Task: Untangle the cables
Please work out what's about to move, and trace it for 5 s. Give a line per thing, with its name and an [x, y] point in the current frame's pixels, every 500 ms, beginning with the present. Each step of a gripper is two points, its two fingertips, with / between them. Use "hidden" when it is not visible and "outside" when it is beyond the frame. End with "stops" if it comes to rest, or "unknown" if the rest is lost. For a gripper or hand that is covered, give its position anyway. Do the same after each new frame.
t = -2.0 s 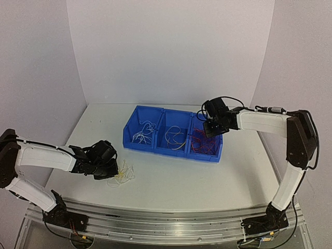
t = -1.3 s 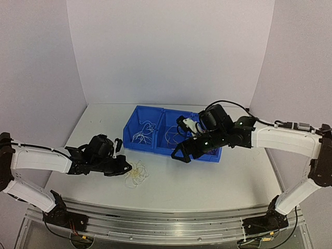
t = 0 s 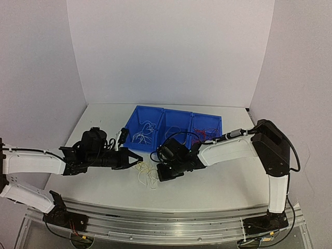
white cable: [149, 176] [171, 162] [176, 155] [200, 156] [240, 158] [245, 141] [227, 114] [205, 120] [200, 123] [200, 126] [193, 136]
yellow cable: [144, 168] [122, 165] [104, 164] [99, 165] stops
robot's left gripper: [141, 159]/[141, 159] [113, 159]/[113, 159] [93, 160]/[93, 160] [83, 161]/[83, 161] [83, 163]/[93, 159] [88, 158]/[106, 151] [97, 156]/[114, 151] [152, 123]/[167, 130] [180, 135]/[194, 144] [188, 131]/[195, 134] [173, 123]/[173, 123]
robot's right gripper: [160, 176]/[160, 176] [204, 153]/[204, 153] [262, 132]/[262, 132] [291, 116]/[291, 116] [287, 114]/[287, 114] [269, 97]/[269, 97] [255, 57]/[255, 57] [215, 76]/[215, 76] [207, 76]/[207, 76] [208, 79]/[208, 79] [225, 100]/[228, 104]

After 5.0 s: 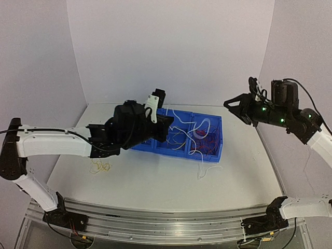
white cable: [193, 136] [148, 111] [150, 119] [143, 119] [146, 122] [145, 127] [145, 130] [144, 133] [144, 133] [146, 131] [146, 131]
robot's left gripper: [171, 118]/[171, 118] [148, 79]/[148, 79] [138, 76]/[138, 76] [135, 68]/[135, 68] [141, 73]/[141, 73] [143, 93]/[143, 93] [144, 108]/[144, 108] [146, 117]/[147, 118] [143, 117]/[156, 120] [107, 104]/[128, 102] [78, 167]/[97, 164]
robot's right gripper: [225, 105]/[230, 110] [228, 148]/[241, 153] [235, 153]/[248, 160] [237, 156]/[251, 162] [239, 155]/[253, 162] [242, 157]/[256, 163] [244, 158]/[258, 165] [245, 160]/[260, 166] [246, 160]/[261, 167] [245, 161]/[261, 167] [243, 164]/[260, 169]

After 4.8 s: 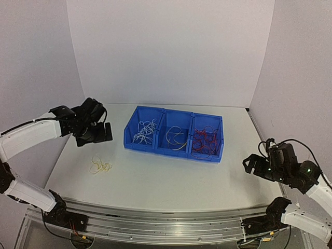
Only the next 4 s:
yellow cable: [101, 166] [101, 166] [105, 145] [110, 121] [121, 104] [153, 111] [175, 122] [177, 134] [178, 136]
robot's left gripper: [87, 140]/[108, 136] [78, 170]/[92, 166] [92, 160]/[94, 159] [91, 139]/[91, 139] [104, 92]/[104, 92] [150, 100]/[150, 100] [169, 107]/[169, 107] [170, 122]/[176, 125] [146, 109]/[165, 114]

